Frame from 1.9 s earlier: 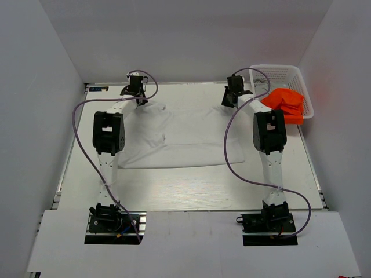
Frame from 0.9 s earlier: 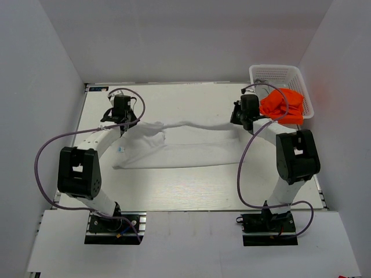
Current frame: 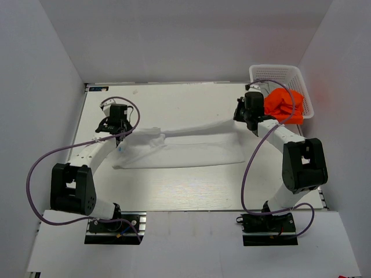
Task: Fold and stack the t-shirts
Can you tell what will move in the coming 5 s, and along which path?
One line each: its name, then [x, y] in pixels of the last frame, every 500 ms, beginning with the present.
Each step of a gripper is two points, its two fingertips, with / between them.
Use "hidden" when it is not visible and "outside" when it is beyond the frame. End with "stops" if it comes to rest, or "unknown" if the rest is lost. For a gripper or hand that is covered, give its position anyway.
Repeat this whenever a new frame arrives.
white t-shirt: [180, 147] [179, 147] [179, 148] [180, 145] [177, 137] [177, 134] stops
robot's left gripper: [127, 129]/[127, 129] [124, 159]/[135, 151] [131, 140]/[146, 130] [138, 141]/[152, 131] [163, 96]/[175, 88] [175, 93]/[185, 87] [168, 84]/[181, 77] [151, 151]/[166, 145] [151, 184]/[165, 178] [162, 183]/[163, 183] [161, 179]/[161, 179]
robot's right gripper: [236, 113]/[236, 113] [230, 130]/[243, 133] [221, 123]/[235, 125] [212, 135]/[226, 138] [188, 186]/[197, 177] [176, 196]/[181, 182] [180, 178]/[190, 165] [193, 171]/[207, 165] [193, 182]/[207, 176] [195, 179]/[200, 178] [200, 175]/[200, 175]

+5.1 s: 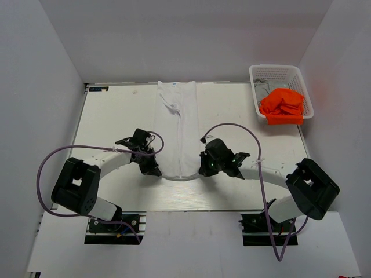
white t-shirt: [178, 131] [177, 120] [177, 114] stops
robot's left gripper: [161, 175]/[161, 175] [167, 140]/[167, 140] [164, 118]/[164, 118] [162, 112]/[162, 112] [153, 110]/[166, 102] [148, 128]/[163, 120] [160, 118]/[173, 111] [166, 116]/[179, 109] [161, 98]/[174, 92] [145, 112]/[161, 106] [145, 146]/[157, 141]
robot's right gripper: [200, 172]/[200, 172] [194, 138]/[194, 138] [196, 117]/[196, 117] [194, 113]/[194, 113] [187, 108]/[198, 107] [187, 122]/[201, 120] [177, 135]/[189, 132] [178, 138]/[190, 134] [181, 138]/[193, 135] [184, 129]/[198, 126] [189, 139]/[202, 138]

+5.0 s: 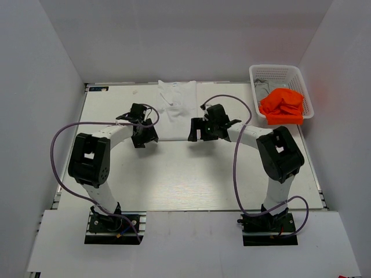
white t-shirt: [176, 112] [176, 112] [177, 112] [182, 133] [182, 142] [182, 142] [183, 136] [183, 134] [183, 134] [181, 134] [179, 135]
robot's left gripper: [145, 146]/[157, 141] [151, 141]/[156, 139] [156, 139]/[156, 139] [159, 153]/[159, 153] [159, 137]/[159, 137] [160, 121]/[160, 121] [167, 111]/[167, 111] [157, 112]/[172, 105] [167, 119]/[182, 112] [171, 136]/[185, 129] [160, 127]/[176, 122]
robot's right gripper: [189, 139]/[202, 138] [186, 140]/[198, 139] [194, 139]/[194, 139] [202, 158]/[202, 158] [206, 141]/[206, 141] [208, 130]/[208, 130] [210, 123]/[210, 123] [201, 122]/[214, 124] [187, 135]/[197, 134] [186, 151]/[196, 151] [188, 145]/[198, 143]

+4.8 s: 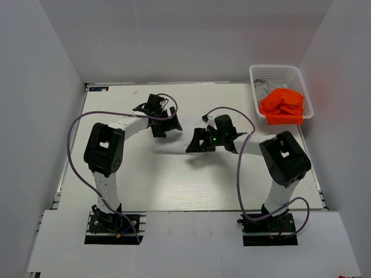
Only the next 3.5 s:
white t-shirt: [180, 135] [179, 135] [176, 133] [146, 118] [120, 106] [110, 103] stops
robot's left gripper: [166, 135]/[181, 129] [152, 129]/[167, 124] [158, 131]/[158, 131] [125, 113]/[125, 113] [95, 106]/[95, 106] [84, 105]/[99, 99] [103, 106]/[120, 97] [150, 137]/[167, 133]
robot's right gripper: [186, 150]/[197, 150] [190, 141]/[201, 137] [195, 143]/[208, 140] [198, 140]/[211, 139] [197, 130]/[208, 130] [198, 131]/[209, 131] [205, 135]/[217, 135] [214, 147]/[227, 146]

